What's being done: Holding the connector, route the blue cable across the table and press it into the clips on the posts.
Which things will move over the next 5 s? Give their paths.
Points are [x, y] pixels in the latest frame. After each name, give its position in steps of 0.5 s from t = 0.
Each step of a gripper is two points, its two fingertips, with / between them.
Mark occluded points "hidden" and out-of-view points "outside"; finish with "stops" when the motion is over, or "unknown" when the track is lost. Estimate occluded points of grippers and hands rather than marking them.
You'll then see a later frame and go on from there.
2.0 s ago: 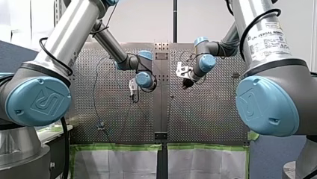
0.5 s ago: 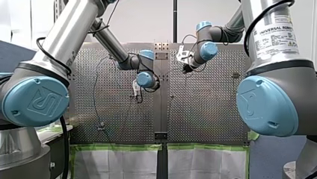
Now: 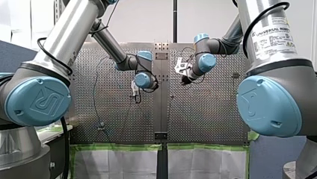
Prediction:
blue cable with connector: [131, 82] [131, 83] [132, 83] [133, 84] [133, 84] [135, 84] [137, 84] stops
left gripper: [156, 86]/[158, 86] [159, 90]/[162, 89] [164, 99]/[167, 98] [167, 101]/[170, 100] [167, 98]/[169, 97] [165, 96]/[167, 95] [165, 98]/[168, 97] [162, 99]/[164, 98] [161, 99]/[164, 98] [165, 98]/[168, 97] [169, 97]/[172, 96]
right gripper: [181, 84]/[183, 85] [183, 90]/[185, 91] [184, 94]/[187, 95] [186, 96]/[189, 98] [190, 98]/[193, 99] [195, 98]/[198, 99] [199, 99]/[201, 100] [203, 98]/[205, 99] [206, 96]/[208, 98] stops

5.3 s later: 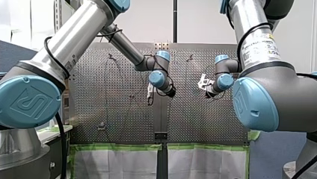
left gripper: [172, 96]/[174, 95] [182, 95]/[185, 94] [190, 96]/[192, 95] [189, 98]/[192, 97] [188, 98]/[191, 98] [188, 98]/[191, 98] [190, 94]/[193, 94] [189, 89]/[192, 89] [188, 84]/[191, 84] [186, 73]/[189, 73] [184, 61]/[187, 61]
right gripper: [206, 96]/[208, 98] [207, 96]/[209, 98] [209, 96]/[211, 97] [209, 96]/[211, 97] [207, 96]/[210, 97] [207, 96]/[210, 97] [207, 95]/[210, 96] [206, 86]/[209, 87] [205, 76]/[208, 78] [204, 67]/[207, 68] [203, 59]/[206, 61]

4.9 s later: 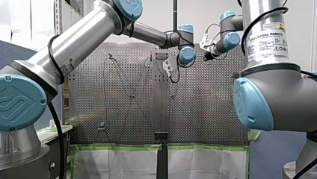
left gripper: [185, 61]/[188, 61] [183, 58]/[186, 58] [182, 59]/[185, 59] [184, 59]/[187, 59] [186, 60]/[189, 59] [187, 56]/[190, 55] [189, 49]/[192, 48] [176, 42]/[179, 42] [171, 35]/[174, 35] [170, 50]/[173, 50] [169, 66]/[172, 66]

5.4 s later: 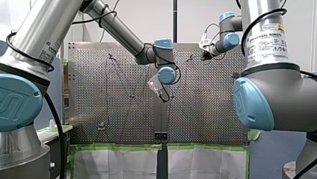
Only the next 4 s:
left gripper: [169, 78]/[172, 78] [163, 86]/[166, 86] [158, 93]/[161, 93] [148, 98]/[151, 98] [137, 102]/[140, 102] [129, 106]/[132, 106] stops

